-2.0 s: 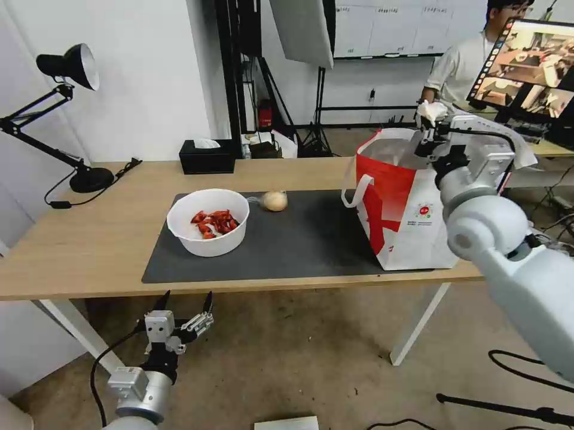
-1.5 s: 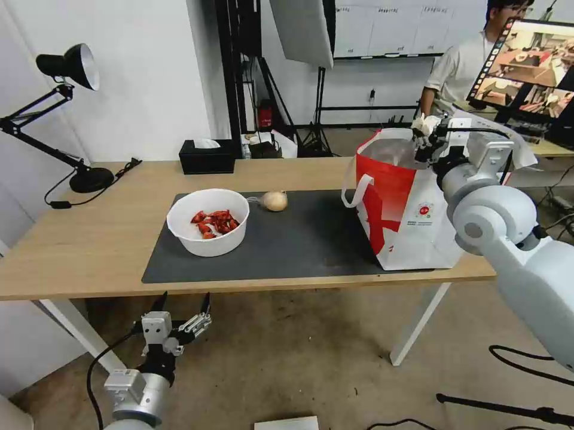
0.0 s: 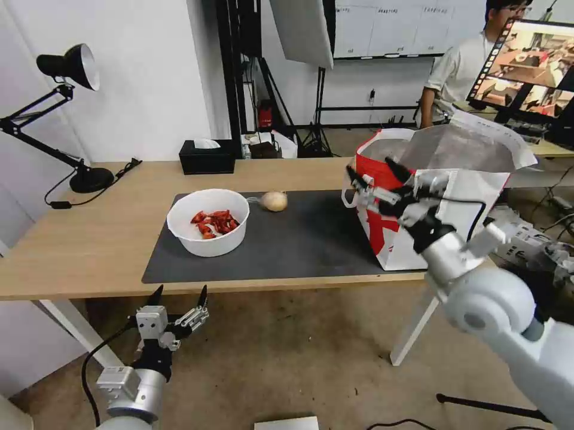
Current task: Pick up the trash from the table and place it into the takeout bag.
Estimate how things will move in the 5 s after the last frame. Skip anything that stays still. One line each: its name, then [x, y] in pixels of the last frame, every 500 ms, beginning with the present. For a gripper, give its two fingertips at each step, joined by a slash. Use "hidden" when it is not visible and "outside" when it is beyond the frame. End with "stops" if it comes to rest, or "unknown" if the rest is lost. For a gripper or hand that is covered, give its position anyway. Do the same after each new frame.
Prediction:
robot's right gripper: [386, 160]/[349, 168] [385, 206]/[346, 221] [411, 253]/[370, 260] [412, 281]/[370, 284] [410, 289]/[369, 290] [410, 291]/[368, 292] [378, 266]/[338, 275] [343, 219]/[308, 235] [321, 187]/[288, 198] [306, 184]/[276, 192] [299, 187]/[270, 194]

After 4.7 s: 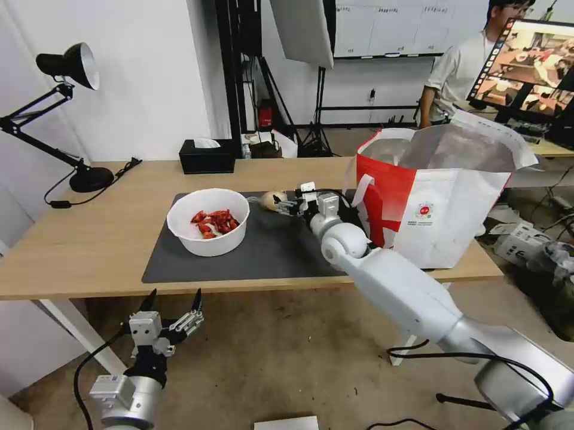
beige onion with stalk: [274, 201] [274, 201] [274, 201] [274, 201] [274, 201] [274, 200] [286, 187] [313, 150] [372, 122] [398, 131] [393, 154]
robot's right gripper: [304, 189]/[275, 196] [299, 185]/[270, 193] [295, 187]/[267, 195] [290, 193]/[263, 201] [289, 194]/[262, 202] [287, 198]/[271, 203] [284, 195]/[282, 195] [315, 151]/[313, 152] [375, 113]/[373, 113] [421, 126]/[417, 126] [433, 129]/[402, 133]

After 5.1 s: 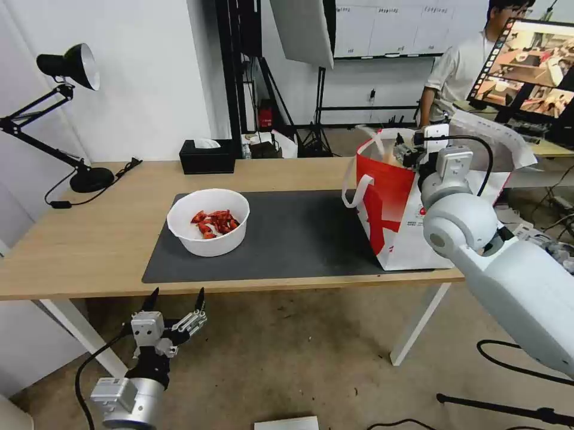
robot's left gripper: [156, 291]/[203, 290] [156, 290]/[203, 289] [155, 289]/[202, 287] [153, 287]/[201, 285] [153, 287]/[201, 284] [153, 288]/[201, 285] [152, 288]/[201, 285] [153, 288]/[201, 285] [153, 288]/[201, 286] [154, 287]/[201, 285] [150, 274]/[198, 272]
robot's right gripper: [433, 130]/[401, 134] [441, 130]/[393, 136] [421, 140]/[375, 142] [385, 173]/[343, 182] [385, 219]/[345, 230] [401, 254]/[358, 260] [398, 276]/[355, 279] [401, 282]/[358, 284] stops

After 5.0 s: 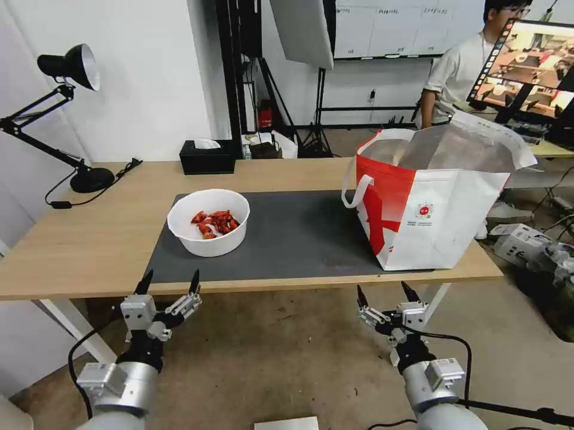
white bowl of crayfish shells: [208, 222] [208, 222] [208, 222] [208, 222] [208, 222] [208, 222] [208, 222] [209, 222] [207, 222] [211, 211] [216, 186]
robot's left gripper: [150, 274]/[198, 272] [125, 234]/[174, 230] [119, 224]/[162, 217] [137, 226]/[169, 211] [156, 220]/[185, 206] [159, 229]/[190, 217] [166, 230]/[189, 223] [177, 229]/[182, 227] [180, 230]/[180, 230] [178, 214]/[178, 214] [178, 179]/[178, 179]

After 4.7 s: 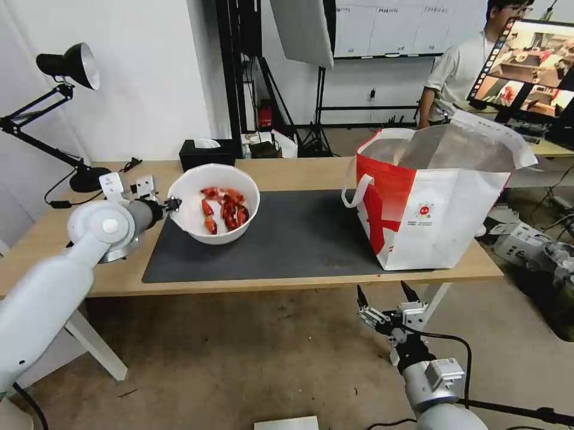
white bowl of crayfish shells: [213, 203] [218, 175] [236, 156] [269, 133] [323, 102] [382, 82] [426, 115] [428, 146] [430, 177] hidden hidden
robot's left gripper: [180, 199]/[180, 199] [181, 168]/[181, 168] [190, 147]/[190, 147] [229, 128]/[229, 128] [277, 94]/[278, 94] [346, 66]/[346, 66] [383, 90]/[383, 90] [394, 134]/[394, 134] [389, 157]/[389, 157] [382, 161]/[397, 165] [389, 109]/[433, 112]

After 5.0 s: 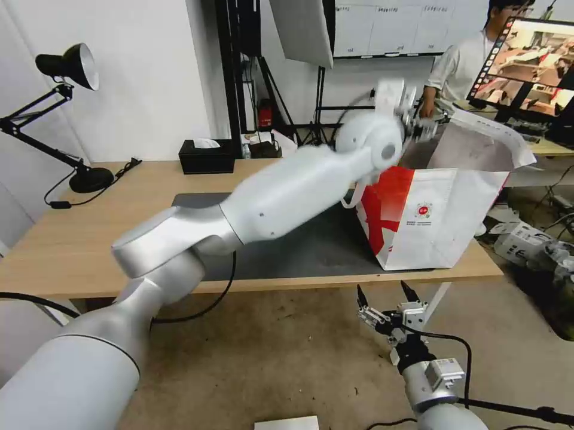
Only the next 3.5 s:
robot's left gripper: [389, 109]/[433, 112] [318, 91]/[362, 90] [245, 131]/[283, 134] [181, 188]/[221, 193] [153, 242]/[196, 244] [132, 273]/[179, 272] [137, 289]/[183, 286] [137, 288]/[183, 286]

